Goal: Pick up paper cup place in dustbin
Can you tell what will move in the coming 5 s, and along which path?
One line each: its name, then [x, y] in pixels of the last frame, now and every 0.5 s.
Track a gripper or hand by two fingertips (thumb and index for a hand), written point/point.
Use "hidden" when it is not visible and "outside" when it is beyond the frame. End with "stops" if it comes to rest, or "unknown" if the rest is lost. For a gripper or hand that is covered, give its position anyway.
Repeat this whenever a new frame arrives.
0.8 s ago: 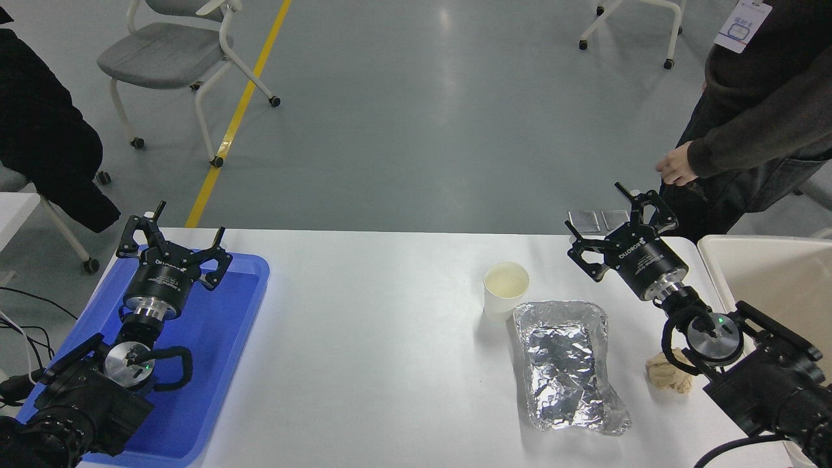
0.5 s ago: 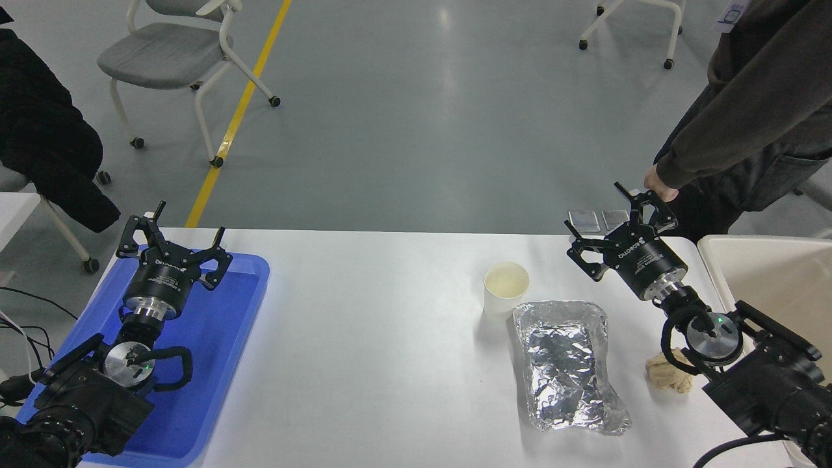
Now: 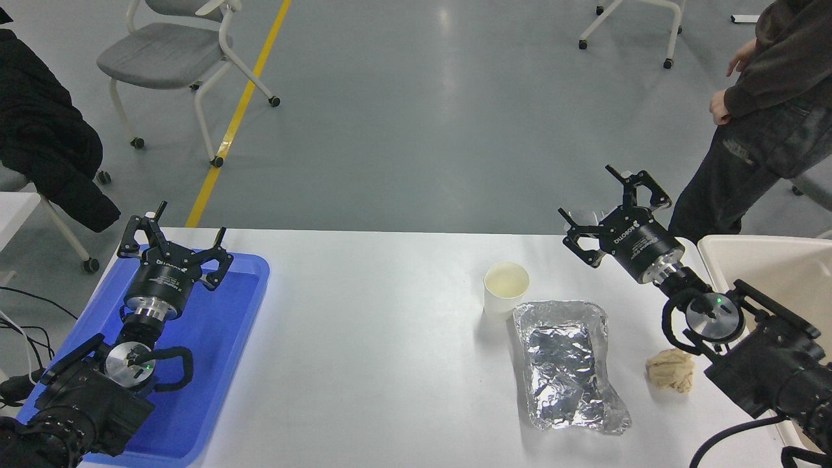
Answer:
white paper cup: [504, 289] [504, 289] [504, 289] [504, 289] [504, 289] [504, 289] [504, 289] [504, 289] [504, 289] [507, 280] [527, 234]
human hand on the right: [738, 68]/[728, 74] [788, 91]/[781, 96] outside outside outside outside outside outside outside outside outside
robot's right gripper: [602, 169]/[560, 209] [571, 132]/[559, 187] [537, 162]/[574, 198] [583, 230]/[644, 227] [589, 258]/[659, 248] [600, 270]/[671, 260] [549, 249]/[608, 241] [511, 254]/[562, 253] [516, 283]/[537, 283] [523, 283]/[523, 283] [544, 223]/[544, 223]

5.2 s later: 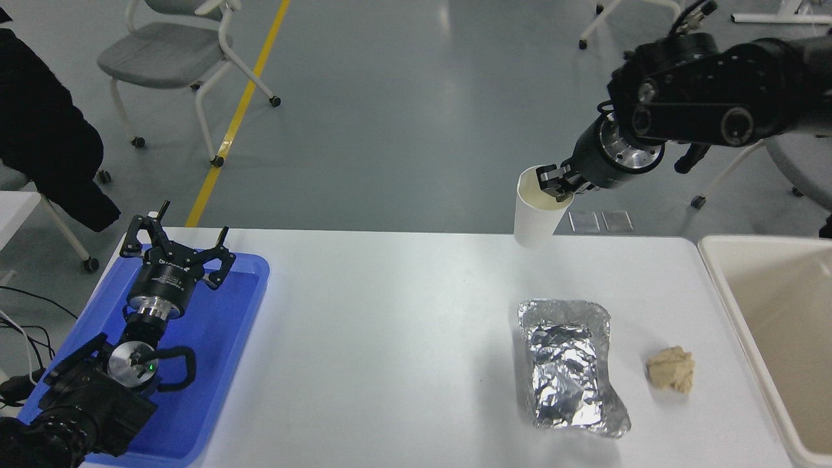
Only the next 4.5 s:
white paper cup: [541, 205] [604, 161] [747, 165] [829, 220] hidden [812, 309] [805, 322] hidden hidden hidden
robot's right gripper: [565, 189]/[565, 189] [611, 144]/[611, 144] [796, 136]/[796, 136] outside outside outside [820, 310]/outside [801, 238]/outside [691, 186]/[754, 192] [586, 212]/[648, 205]

